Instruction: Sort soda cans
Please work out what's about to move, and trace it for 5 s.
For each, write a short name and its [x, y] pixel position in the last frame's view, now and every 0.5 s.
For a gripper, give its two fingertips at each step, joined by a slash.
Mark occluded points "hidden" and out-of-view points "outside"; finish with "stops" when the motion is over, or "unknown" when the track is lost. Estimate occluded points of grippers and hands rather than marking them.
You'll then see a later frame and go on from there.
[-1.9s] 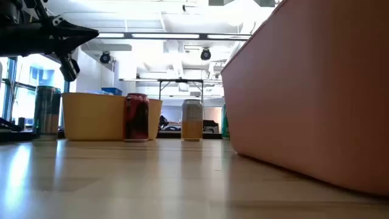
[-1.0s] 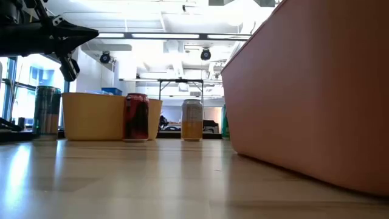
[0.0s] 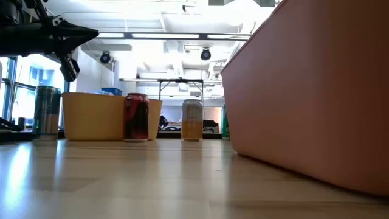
terracotta plastic basket: [322, 94] [322, 94] [322, 94] [322, 94] [322, 94] [322, 94] [322, 94] [322, 94] [322, 94] [322, 94] [313, 97]
robot's left gripper: [99, 34]/[99, 34] [99, 34]/[99, 34] [99, 34]/[99, 34] [99, 34]/[99, 34] [99, 34]/[99, 34] [99, 34]/[99, 34] [103, 36]/[103, 36] outside outside outside outside
robot's right gripper: [304, 55]/[304, 55] [304, 55]/[304, 56] [304, 55]/[304, 55] [304, 55]/[304, 55] [304, 55]/[304, 55] [303, 56]/[303, 56] outside outside [254, 11]/[255, 13] [295, 70]/[290, 77] [265, 116]/[257, 115]

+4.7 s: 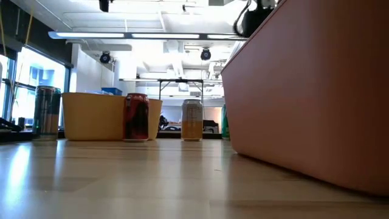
terracotta plastic basket: [322, 94] [307, 99] [292, 104] [280, 108] stops
yellow plastic basket: [111, 117] [111, 117] [111, 117] [111, 117] [111, 117] [111, 116] [115, 106] [121, 89] [129, 69] [141, 38] [119, 46]
robot's left gripper: outside outside outside [108, 46]/[116, 40] [91, 91]/[98, 92] [94, 110]/[97, 112] [102, 100]/[102, 100] [111, 84]/[111, 84] [128, 61]/[128, 61] [135, 15]/[135, 15] [88, 7]/[88, 7]
robot's right gripper: [278, 87]/[272, 91] [249, 121]/[244, 118] [219, 90]/[219, 89] [226, 84]/[225, 85] [218, 80]/[218, 82] [218, 80]/[218, 82] [216, 79]/[216, 81] [212, 77]/[213, 79] [217, 74]/[218, 76] [231, 60]/[233, 61] [242, 57]/[244, 58]

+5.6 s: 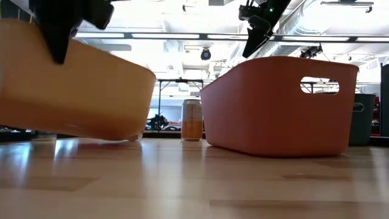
terracotta plastic basket: [280, 108] [280, 108] [280, 108] [280, 108] [280, 108] [280, 108] [280, 108] [280, 108] [280, 108] [280, 108] [300, 109]
yellow plastic basket: [66, 86] [68, 91] [77, 97] [86, 103] [95, 108] [95, 108] [95, 108] [95, 108] [95, 108] [96, 108] [138, 105]
dark red soda can: [130, 124] [136, 130] hidden hidden hidden hidden hidden hidden [164, 130] [168, 130] hidden
robot's left gripper: [62, 66]/[62, 66] [63, 74]/[63, 74] [96, 73]/[100, 69] [107, 43]/[114, 26] [53, 48]/[30, 34] [45, 33]/[22, 14] [20, 24]/[20, 24] [45, 48]/[45, 48] [71, 64]/[62, 58] [78, 94]/[74, 92] [131, 88]/[131, 87]
robot's right gripper: [242, 58]/[244, 59] [242, 58]/[244, 59] [241, 58]/[243, 59] [241, 58]/[243, 59] [240, 56]/[241, 58] [238, 55]/[239, 57] [238, 71]/[238, 73] [233, 68]/[234, 70] [235, 68]/[236, 71] [237, 70]/[238, 72] [240, 71]/[240, 73]

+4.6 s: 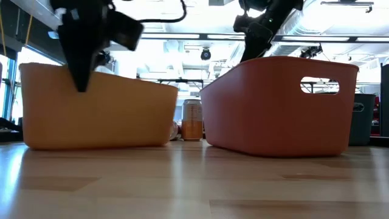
terracotta plastic basket: [280, 108] [305, 109] [305, 109] [305, 109] [305, 109] [305, 109] [305, 109] [305, 109] [306, 109] [306, 109] [302, 107]
yellow plastic basket: [97, 108] [149, 104] [148, 108] [148, 109] [146, 109] [144, 108] [136, 108] [124, 108] [117, 108] stops
robot's left gripper: [86, 95]/[85, 92] [129, 87]/[129, 87] [130, 72]/[133, 65] [126, 62]/[132, 55] [117, 83]/[117, 83] [107, 101]/[107, 101] [97, 104]/[97, 104] [77, 101]/[77, 101] [91, 90]/[91, 90] [111, 47]/[111, 47] [78, 96]/[78, 96]
robot's right gripper: [239, 70]/[239, 72] [240, 71]/[241, 73] [240, 71]/[240, 73] [224, 49]/[225, 57] [207, 45]/[207, 56] [202, 78]/[203, 79] [203, 94]/[203, 94] [190, 91]/[190, 91] [176, 78]/[176, 78] [179, 61]/[179, 61] [181, 91]/[181, 91]

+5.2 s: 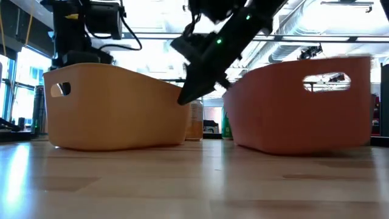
terracotta plastic basket: [300, 106] [288, 108] [281, 108] [268, 107] [252, 106] [239, 105] stops
yellow plastic basket: [117, 108] [106, 108] [98, 107] stops
dark green plastic basket: [333, 119] [333, 119] [333, 119] [333, 119] [333, 119] [333, 119] [333, 119] [336, 120] [346, 114] [353, 113] [351, 113]
robot's left gripper: [73, 106]/[73, 106] [53, 108]/[53, 108] [41, 96]/[41, 96] [85, 74]/[85, 74] [123, 30]/[123, 30] [124, 16]/[124, 16] [122, 17]/[122, 17] [122, 17]/[122, 17] [122, 17]/[122, 17] [126, 12]/[126, 12] [125, 18]/[126, 15]
robot's right gripper: [178, 105]/[178, 105] [169, 103]/[169, 103] [161, 93]/[161, 93] [225, 62]/[225, 62] [216, 102]/[216, 102] [184, 75]/[184, 75] [275, 78]/[275, 78] [332, 100]/[332, 100] [319, 106]/[319, 106] [295, 71]/[295, 71] [267, 49]/[267, 49]

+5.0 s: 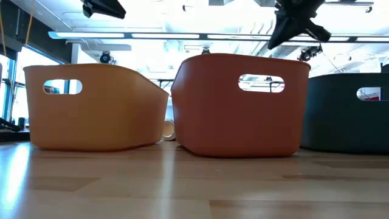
robot's left gripper: [125, 18]/[126, 15] [123, 17]/outside outside outside outside outside outside outside [11, 22]/outside [21, 55]/outside [23, 61]/outside
robot's right gripper: [267, 49]/[267, 49] [251, 53]/[253, 55] [220, 30]/[228, 50] outside/[215, 11] outside outside outside/[272, 7] outside/[275, 13] outside/[274, 13] outside/[273, 13] outside/[274, 16]

